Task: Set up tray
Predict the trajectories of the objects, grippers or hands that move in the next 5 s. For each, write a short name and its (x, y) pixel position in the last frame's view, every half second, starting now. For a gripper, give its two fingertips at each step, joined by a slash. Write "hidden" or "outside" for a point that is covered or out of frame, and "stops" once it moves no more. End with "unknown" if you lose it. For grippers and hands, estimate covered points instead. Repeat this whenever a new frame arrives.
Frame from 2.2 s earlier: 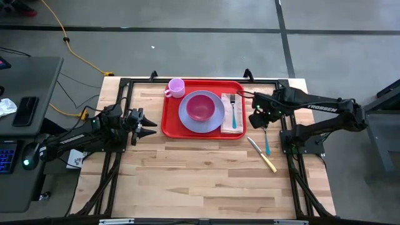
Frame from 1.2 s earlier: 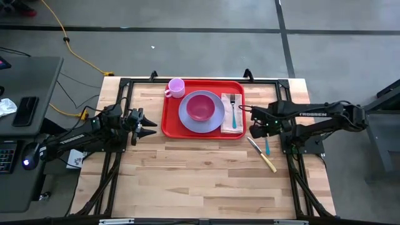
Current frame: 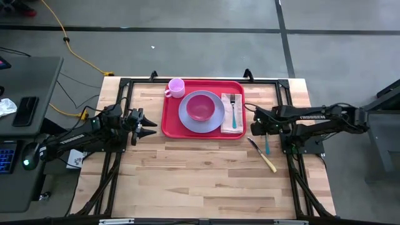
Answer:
teal-handled spoon: (266, 138) (266, 138) (266, 138) (266, 137) (263, 134) (253, 129) (242, 122) (231, 116) stops
robot's right gripper: (263, 133)/(267, 133) (263, 131)/(266, 131) (263, 129)/(265, 129) (264, 129)/(264, 129) (261, 128)/(261, 128) (255, 122)/(255, 122) (239, 112)/(240, 112) (228, 107)/(228, 107) (227, 105)/(228, 105) (229, 111)/(230, 111) (227, 113)/(230, 112)

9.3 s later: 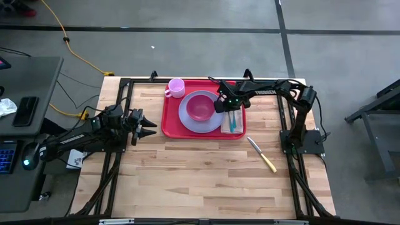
robot's right gripper: (225, 110)/(228, 110) (226, 109)/(228, 109) (225, 111)/(228, 110) (225, 110)/(228, 110) (226, 109)/(228, 109) (225, 108)/(228, 107) (225, 108)/(228, 107) (225, 107)/(227, 107) (226, 104)/(229, 103) (222, 99)/(225, 99) (223, 97)/(225, 96)

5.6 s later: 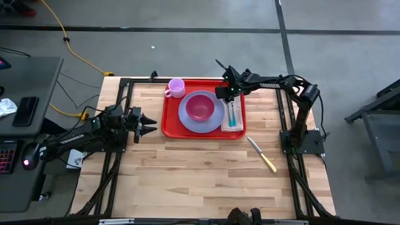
robot's right gripper: (223, 95)/(226, 94) (223, 93)/(226, 92) (235, 97)/(238, 96) (258, 125)/(261, 123) (264, 142)/(266, 140) (260, 153)/(262, 152) (262, 155)/(264, 153) (261, 154)/(263, 153) (259, 154)/(263, 151) (261, 159)/(265, 156) (261, 158)/(265, 156)

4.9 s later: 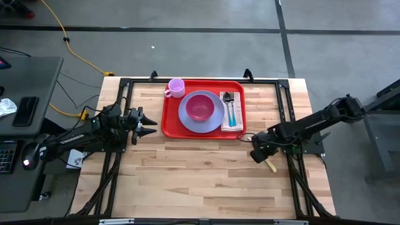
yellow-handled knife: (262, 155) (262, 154) (263, 154) (263, 153) (261, 150) (260, 147) (255, 134) (250, 120) (241, 114) (238, 111) (237, 110)
robot's right gripper: (260, 159)/(264, 156) (263, 155)/(264, 154) (263, 153)/(264, 153) (263, 153)/(264, 153) (258, 148)/(258, 148) (258, 147)/(259, 147) (252, 136)/(253, 135) (247, 120)/(248, 120) (236, 114)/(237, 114) (236, 110)/(237, 110) (236, 109)/(237, 110)

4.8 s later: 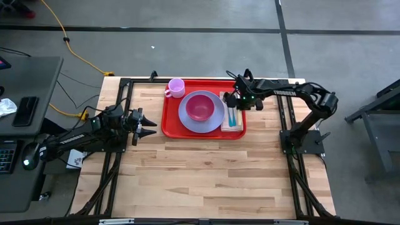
robot's right gripper: (236, 109)/(237, 109) (236, 111)/(237, 111) (235, 111)/(236, 111) (235, 111)/(237, 111) (235, 110)/(237, 110) (233, 104)/(236, 104) (234, 99)/(236, 99) (240, 102)/(243, 101) (243, 108)/(246, 107) (250, 112)/(252, 110) (251, 120)/(252, 119)

